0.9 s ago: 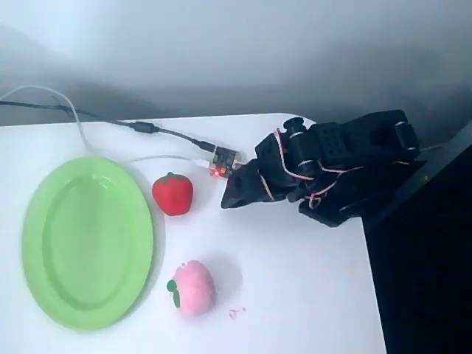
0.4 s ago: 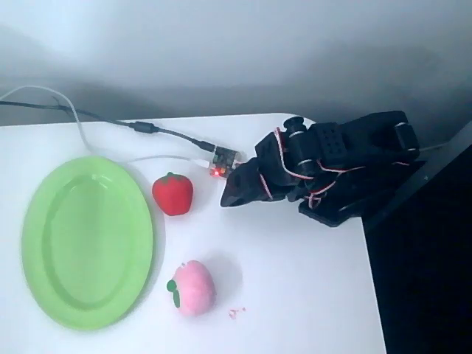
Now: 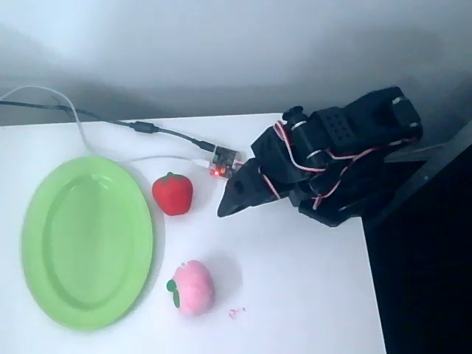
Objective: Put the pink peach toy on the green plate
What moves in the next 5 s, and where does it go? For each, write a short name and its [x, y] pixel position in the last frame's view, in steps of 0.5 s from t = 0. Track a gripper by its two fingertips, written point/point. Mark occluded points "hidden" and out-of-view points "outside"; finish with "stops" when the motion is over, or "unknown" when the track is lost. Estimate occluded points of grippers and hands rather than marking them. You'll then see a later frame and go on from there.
pink peach toy: [192, 288] [192, 288] [192, 288] [189, 288] [186, 288] [157, 252] [91, 239] [71, 236] [66, 236] [63, 236] [59, 237]
gripper: [193, 221]/[193, 221] [165, 279]/[166, 279] [138, 316]/[201, 304] [157, 339]/[222, 323] [152, 347]/[160, 345] [124, 289]/[132, 290] [29, 254]/[36, 254] [13, 252]/[20, 251] [12, 245]/[75, 247] [34, 186]/[36, 187] [195, 192]/[195, 192]

